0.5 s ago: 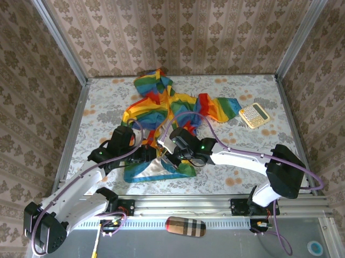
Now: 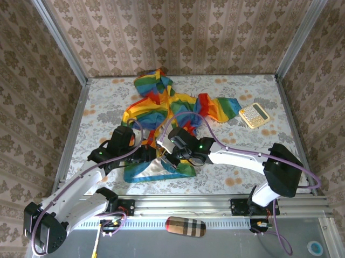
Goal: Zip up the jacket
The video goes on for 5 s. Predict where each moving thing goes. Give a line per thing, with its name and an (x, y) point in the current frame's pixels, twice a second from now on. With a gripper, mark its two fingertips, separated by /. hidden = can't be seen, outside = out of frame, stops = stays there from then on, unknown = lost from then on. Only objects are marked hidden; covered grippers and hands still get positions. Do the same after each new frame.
robot's left gripper: (158, 154)/(158, 154) (157, 158)/(157, 158) (155, 160)/(155, 160) (153, 160)/(153, 160) (149, 164)/(149, 164) (149, 167)/(149, 167) (148, 168)/(148, 168) (148, 168)/(148, 168) (148, 167)/(148, 167) (148, 169)/(148, 169) (149, 170)/(149, 170)
robot's right gripper: (163, 156)/(163, 156) (163, 156)/(163, 156) (163, 154)/(163, 154) (163, 146)/(163, 146) (161, 138)/(161, 138) (162, 127)/(162, 127) (165, 117)/(165, 117) (163, 109)/(163, 109) (165, 101)/(165, 101) (170, 89)/(170, 89) (174, 83)/(174, 83)

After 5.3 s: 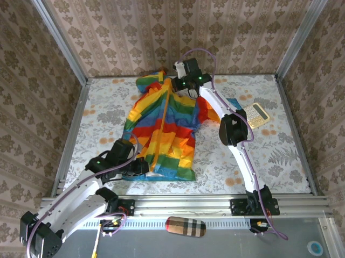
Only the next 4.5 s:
robot's left gripper: (148, 170)/(148, 170) (136, 172)/(145, 169) (124, 149)/(134, 146) (107, 125)/(127, 125) (106, 128)/(126, 130) (103, 128)/(122, 128) (103, 124)/(122, 124) (104, 123)/(122, 123) stops
robot's right gripper: (174, 82)/(174, 82) (181, 79)/(189, 77) (193, 92)/(203, 89) (218, 116)/(239, 111) (232, 124)/(253, 123) (232, 122)/(252, 122) (230, 122)/(248, 122) (230, 118)/(249, 118) stops

